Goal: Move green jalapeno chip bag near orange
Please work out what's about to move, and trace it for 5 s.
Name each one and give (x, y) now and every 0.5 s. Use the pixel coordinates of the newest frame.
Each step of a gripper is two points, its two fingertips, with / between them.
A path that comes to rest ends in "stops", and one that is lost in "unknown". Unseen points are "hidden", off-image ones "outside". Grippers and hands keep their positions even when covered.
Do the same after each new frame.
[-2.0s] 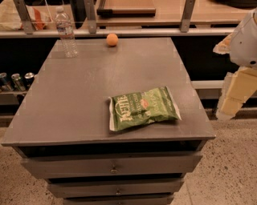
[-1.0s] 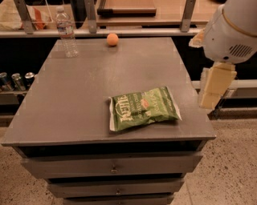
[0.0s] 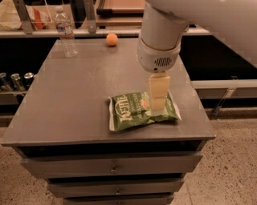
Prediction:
green jalapeno chip bag: (143, 109) (143, 109) (143, 109) (144, 109) (145, 109) (147, 106) (151, 97) (155, 78) (154, 72) (145, 50) (137, 36)
robot gripper: (157, 114)/(145, 58) (151, 117)/(140, 66) (149, 123)/(139, 75) (145, 125)/(139, 91) (143, 121)/(140, 105) (143, 115)/(142, 107) (147, 104)/(146, 97) (152, 83)/(150, 77) (150, 78)/(149, 71) (140, 56)/(140, 49) (131, 41)/(132, 36)

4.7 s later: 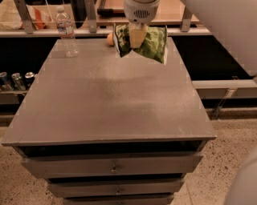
green jalapeno chip bag: (141, 42) (135, 33) (137, 32) (145, 34) (150, 34) (148, 36) (145, 37) (142, 38) (140, 41) (137, 47) (136, 49)
robot gripper: (136, 48)/(136, 42) (129, 38)/(129, 33) (131, 37)/(132, 31) (138, 38)/(139, 33) (143, 38)/(145, 33) (142, 38)/(144, 34) (139, 38)/(141, 34) (135, 39)/(138, 35) (134, 41)/(136, 37) (131, 46)/(135, 41) (128, 51)/(137, 41)

